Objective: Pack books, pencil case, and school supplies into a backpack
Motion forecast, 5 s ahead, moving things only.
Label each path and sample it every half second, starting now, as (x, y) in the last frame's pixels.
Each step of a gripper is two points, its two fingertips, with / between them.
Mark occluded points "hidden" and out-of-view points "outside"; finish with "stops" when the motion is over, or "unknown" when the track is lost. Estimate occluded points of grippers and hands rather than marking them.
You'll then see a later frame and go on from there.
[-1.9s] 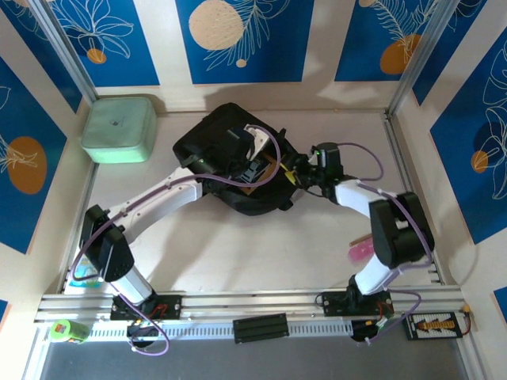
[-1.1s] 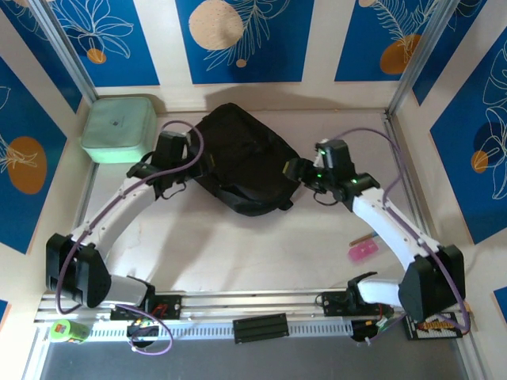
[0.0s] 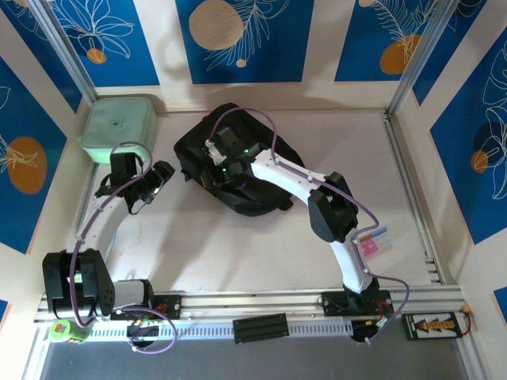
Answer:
left gripper: (171, 170)/(162, 187) (174, 168)/(162, 189) (190, 168)/(180, 186) (202, 169)/(195, 183) (200, 172)/(197, 178) (202, 172)/(199, 178) (201, 172)/(198, 178) (201, 172)/(198, 178) (202, 170)/(194, 183) (222, 182)/(210, 196) (235, 189)/(222, 203)
right gripper: (201, 178)/(208, 187) (209, 177)/(213, 184) (216, 180)/(219, 186) (224, 183)/(227, 189) (239, 189)/(242, 194) (254, 196)/(257, 200) (269, 199)/(272, 202) (266, 199)/(273, 205) (262, 196)/(278, 206) (257, 192)/(274, 202) (252, 191)/(267, 200)

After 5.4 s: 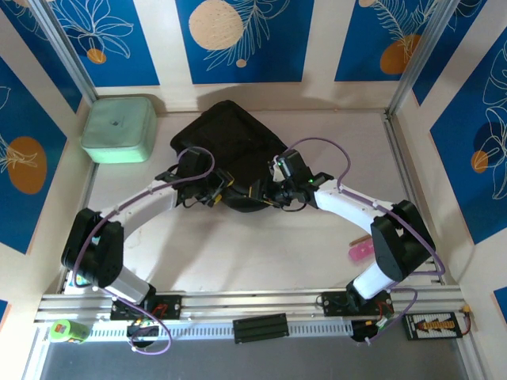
left gripper: (232, 183)/(218, 199) (227, 192)/(222, 197) (227, 192)/(223, 197) (228, 192)/(224, 197) (229, 192)/(225, 197) (229, 192)/(225, 197) (230, 192)/(226, 197) (232, 192)/(228, 197) (231, 193)/(227, 199) stops
right gripper: (250, 192)/(265, 201) (251, 194)/(265, 202) (250, 205)/(266, 211) (246, 200)/(256, 207) (244, 201)/(253, 207) (245, 202)/(251, 207) (250, 201)/(253, 206) (255, 202)/(259, 206) stops

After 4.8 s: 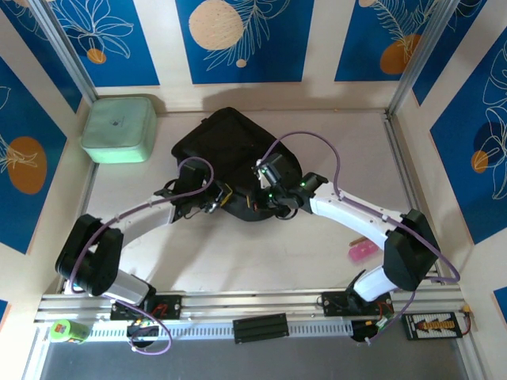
black backpack: (237, 163) (238, 164) (238, 164) (230, 162) (221, 161) (218, 160) (218, 161) (218, 161) (222, 160) (232, 155) (237, 152)
left gripper: (230, 194)/(224, 202) (230, 195)/(226, 200) (229, 195)/(224, 201) (220, 194)/(213, 204) (210, 192)/(200, 207) (206, 193)/(198, 206) (202, 198)/(198, 204) (200, 199)/(196, 205) (201, 198)/(197, 204) (205, 187)/(201, 192) (204, 179)/(198, 189)
right gripper: (248, 202)/(255, 208) (260, 206)/(263, 210) (269, 201)/(272, 204) (248, 200)/(255, 203) (222, 200)/(234, 203) (214, 202)/(227, 207) (223, 206)/(230, 211) (241, 204)/(244, 208) (257, 198)/(260, 202) (261, 194)/(265, 199) (243, 194)/(251, 198)

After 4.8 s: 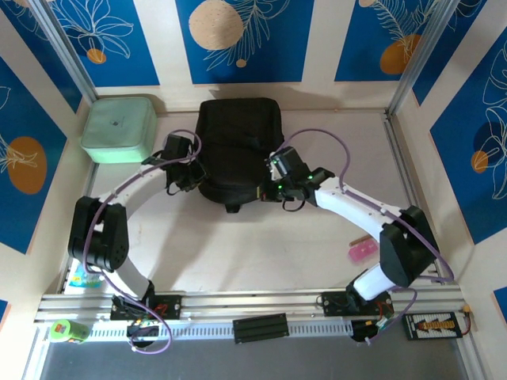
black backpack: (238, 150) (235, 154) (234, 156) (238, 157) (239, 157) (238, 157) (237, 157) (236, 158) (235, 161) (233, 165) (237, 170)
left gripper: (206, 176)/(202, 181) (201, 182)/(192, 197) (203, 183)/(194, 196) (205, 188)/(201, 195) (205, 190)/(201, 197) (212, 187)/(209, 194) (221, 183)/(218, 191) (230, 184)/(227, 192) (237, 193)/(234, 200) (244, 202)/(241, 208) (250, 192)/(248, 197)
right gripper: (257, 192)/(263, 198) (226, 195)/(237, 199) (214, 198)/(227, 201) (230, 200)/(237, 204) (248, 196)/(252, 200) (251, 192)/(255, 196) (250, 187)/(256, 192) (252, 183)/(258, 187) (258, 178)/(263, 182) (264, 174)/(268, 178) (271, 170)/(276, 174)

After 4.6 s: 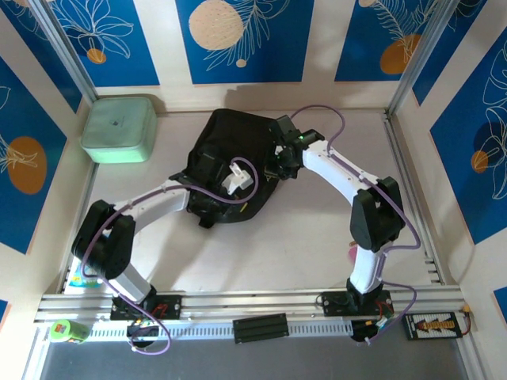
black backpack: (233, 165) (238, 171) (244, 177) (248, 182) (248, 182) (248, 182) (246, 182) (246, 182) (239, 185) (234, 186) (234, 186)
left gripper: (246, 204)/(242, 210) (252, 188)/(249, 194) (257, 173)/(255, 178) (262, 160)/(261, 164) (263, 159)/(262, 164) (264, 158)/(262, 163) (256, 160)/(254, 165) (227, 168)/(225, 173) (213, 165)/(212, 171) (203, 164)/(202, 170) (201, 163)/(200, 170)
right gripper: (265, 173)/(269, 177) (273, 169)/(278, 173) (281, 164)/(288, 170) (286, 161)/(295, 167) (285, 161)/(295, 168) (281, 162)/(292, 169) (286, 169)/(292, 174) (283, 168)/(289, 173) (299, 170)/(314, 181) (321, 189)/(342, 206) (343, 217)/(364, 240)

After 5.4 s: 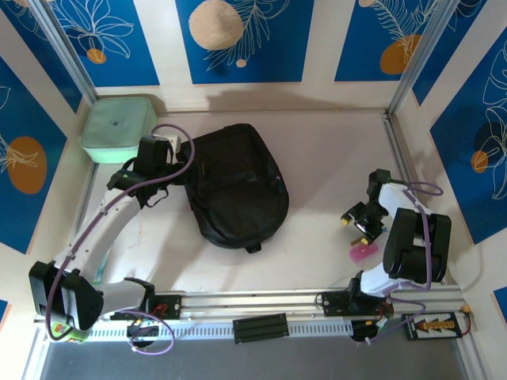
black backpack: (234, 186) (234, 186) (234, 186) (234, 186) (234, 186) (234, 186) (234, 186) (234, 186) (246, 185) (261, 181) (264, 181)
brown pen with blue cap: (369, 236) (371, 237) (373, 238) (375, 240) (375, 240) (372, 237) (366, 228) (359, 219) (328, 191) (304, 177) (282, 168)
pink plastic case: (368, 249) (369, 250) (370, 251) (371, 252) (373, 254) (376, 258) stops
left gripper: (203, 165)/(202, 171) (203, 166)/(202, 172) (204, 166)/(203, 173) (204, 167)/(203, 173) (205, 168)/(204, 175) (207, 170)/(207, 176) (211, 172)/(210, 178) (214, 174)/(213, 180) (239, 195)/(239, 201) (256, 202)/(256, 208) (264, 159)/(265, 165)
right gripper: (345, 222)/(364, 241) (346, 222)/(366, 242) (343, 220)/(363, 240) (341, 216)/(360, 237) (350, 219)/(369, 243) (353, 225)/(369, 247) (349, 224)/(360, 239) (345, 223)/(352, 230) (319, 200)/(323, 205) (298, 188)/(302, 192) (279, 180)/(282, 184)

